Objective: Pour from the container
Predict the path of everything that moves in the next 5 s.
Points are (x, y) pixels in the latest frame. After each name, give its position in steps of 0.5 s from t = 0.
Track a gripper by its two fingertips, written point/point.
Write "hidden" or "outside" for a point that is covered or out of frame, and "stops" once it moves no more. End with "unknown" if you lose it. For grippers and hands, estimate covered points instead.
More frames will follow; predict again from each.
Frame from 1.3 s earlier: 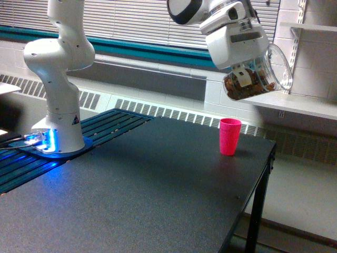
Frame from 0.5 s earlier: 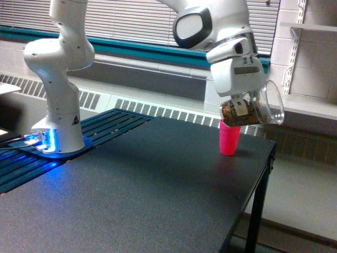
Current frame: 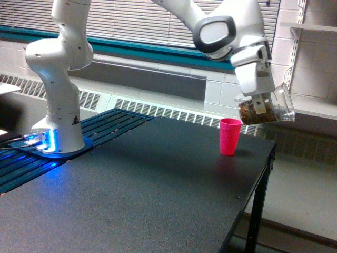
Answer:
clear plastic container: (267, 106) (263, 100) (259, 93) (253, 88) (238, 93) (227, 96) (221, 96) (219, 97) (216, 99) (214, 101) (211, 104)
gripper: (262, 111)/(263, 111) (267, 108)/(268, 108) (264, 94)/(264, 94) (251, 91)/(251, 91) (236, 94)/(236, 94) (224, 99)/(224, 99) (220, 98)/(220, 98) (217, 100)/(217, 100) (217, 101)/(217, 101) (212, 105)/(212, 105) (209, 107)/(209, 107)

